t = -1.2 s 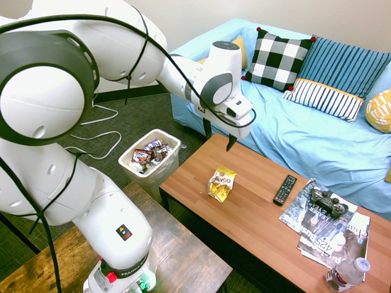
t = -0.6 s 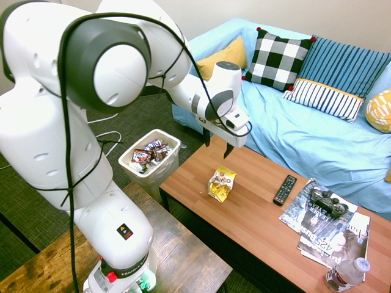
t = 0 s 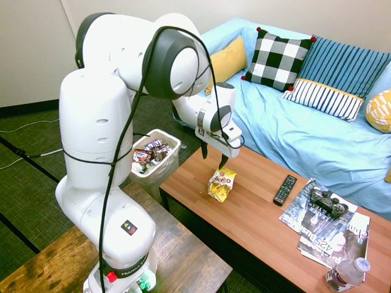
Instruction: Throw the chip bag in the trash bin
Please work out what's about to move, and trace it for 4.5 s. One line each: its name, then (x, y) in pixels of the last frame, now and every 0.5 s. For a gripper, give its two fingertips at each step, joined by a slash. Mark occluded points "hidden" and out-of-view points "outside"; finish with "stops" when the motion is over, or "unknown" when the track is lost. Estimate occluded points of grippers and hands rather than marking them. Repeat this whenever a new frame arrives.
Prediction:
yellow chip bag: (222, 184) (222, 184) (222, 184) (222, 185) (226, 188) (211, 163) (195, 137) (164, 130) (152, 137) (155, 143)
robot gripper: (204, 159)/(219, 170) (209, 169)/(222, 179) (214, 173)/(223, 181) (218, 175)/(224, 181) (224, 177)/(226, 180) (207, 152)/(210, 155) (190, 127)/(193, 130) (159, 121)/(162, 124) (137, 121)/(148, 128) (130, 120)/(149, 130)

